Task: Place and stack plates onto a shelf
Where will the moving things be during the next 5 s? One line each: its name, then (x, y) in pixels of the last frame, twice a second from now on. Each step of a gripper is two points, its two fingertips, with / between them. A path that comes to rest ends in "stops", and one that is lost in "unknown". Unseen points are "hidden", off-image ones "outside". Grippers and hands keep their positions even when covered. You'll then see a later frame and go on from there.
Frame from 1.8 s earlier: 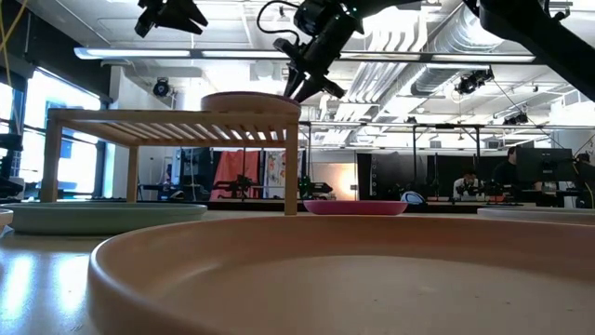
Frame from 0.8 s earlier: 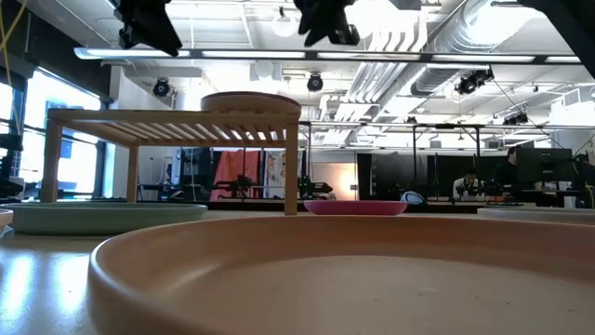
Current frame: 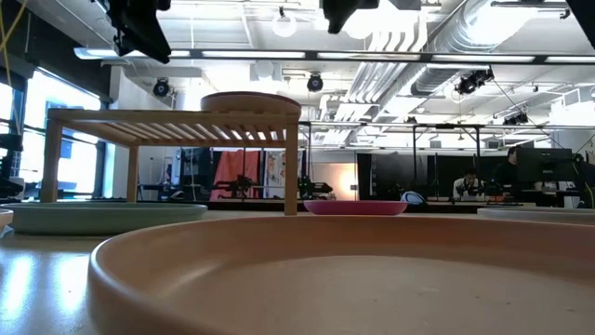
small pink plate: (355, 207) (355, 207) (355, 207) (355, 207) (355, 207) (355, 207) (356, 207) (357, 206) (363, 201) (379, 190) (360, 141)
robot's right gripper: (329, 24)/(333, 33) (329, 45)/(329, 52) (327, 59)/(327, 65) (377, 98)/(376, 102) (383, 154)/(381, 156) (378, 188)/(375, 188) (377, 213)/(375, 212) (376, 217)/(375, 216) (367, 199)/(367, 199) (366, 176)/(366, 176) (361, 133)/(361, 133)

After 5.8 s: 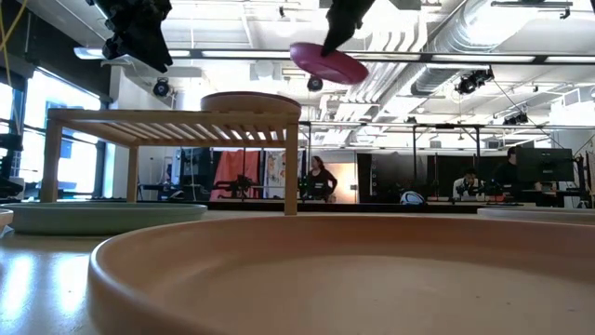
small pink plate: (329, 63) (289, 47) (266, 60) (257, 79) (255, 86) (253, 91) (253, 93) (252, 95) stops
robot's left gripper: (166, 71)/(171, 66) (166, 71)/(172, 65) (165, 72)/(172, 65) (166, 74)/(173, 68) (167, 76)/(174, 70) (167, 76)/(174, 70) (167, 76)/(174, 70) (167, 76)/(174, 70) (167, 75)/(174, 69) (142, 71)/(149, 63) (115, 53)/(119, 42)
robot's right gripper: (320, 56)/(320, 56) (295, 40)/(295, 40) (284, 56)/(284, 56) (277, 80)/(277, 80) (275, 87)/(275, 87) (274, 89)/(274, 89) (275, 93)/(275, 93) (276, 93)/(273, 91) (276, 75)/(272, 72) (299, 50)/(296, 49) outside

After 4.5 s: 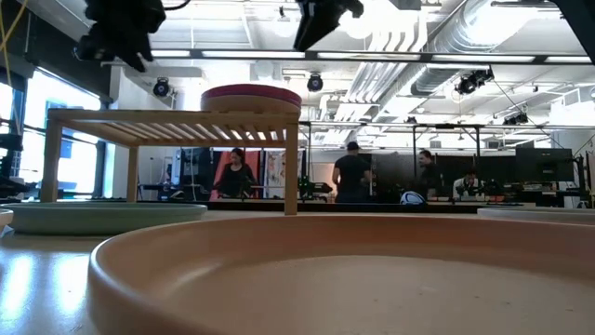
robot's left gripper: (142, 71)/(149, 63) (115, 53)/(119, 42) (100, 53)/(101, 42) (118, 33)/(115, 16) (123, 48)/(121, 33) stops
robot's right gripper: (299, 50)/(296, 49) outside outside outside outside outside outside outside outside outside outside

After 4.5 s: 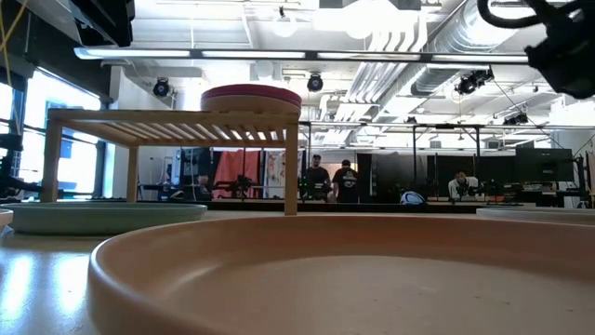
small green plate: hidden hidden (570, 103) (487, 66) (387, 64) (335, 67) (292, 56) (258, 52) (254, 76) (252, 79) (252, 82)
robot's left gripper: (125, 45)/(123, 30) (125, 45)/(123, 30) (125, 45)/(123, 30) (125, 46)/(123, 30) (122, 52)/(120, 37) (143, 64)/(145, 52) (157, 73)/(162, 63) (163, 77)/(170, 67) stops
robot's right gripper: outside outside outside outside (366, 23)/(366, 23) (328, 46)/(328, 46) (299, 45)/(299, 45) (291, 51)/(291, 51) (289, 77)/(289, 77) (286, 80)/(286, 80) (285, 83)/(285, 83)

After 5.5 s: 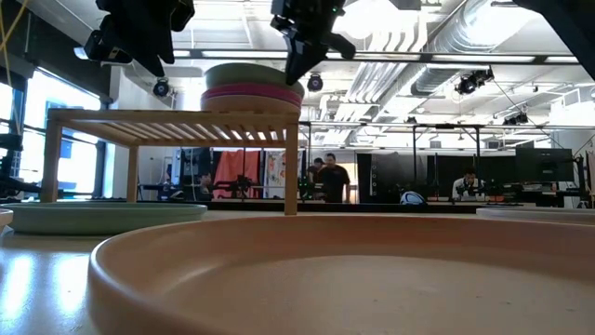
robot's right gripper: (287, 84)/(287, 84) (288, 84)/(288, 84) (283, 79)/(283, 79) (284, 80)/(284, 80) (284, 80)/(284, 80) (285, 81)/(285, 81) (282, 80)/(282, 80) (289, 85)/(287, 84) (291, 83)/(285, 79) (306, 79)/(301, 75) (319, 60)/(317, 61)

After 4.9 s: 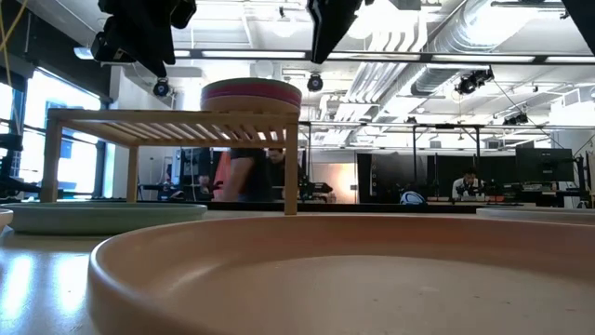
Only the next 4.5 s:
robot's left gripper: (164, 76)/(171, 66) (169, 78)/(175, 69) (136, 88)/(141, 80) (91, 90)/(98, 83) (53, 127)/(66, 126) (43, 156)/(48, 157) (53, 162)/(43, 160) (61, 192)/(48, 193) (61, 199)/(45, 201) (72, 200)/(57, 202)
robot's right gripper: (317, 63)/(315, 63) (324, 28)/(328, 38) outside/(344, 7) outside outside outside outside/(346, 2) outside/(342, 10) outside/(341, 9) outside/(339, 11)

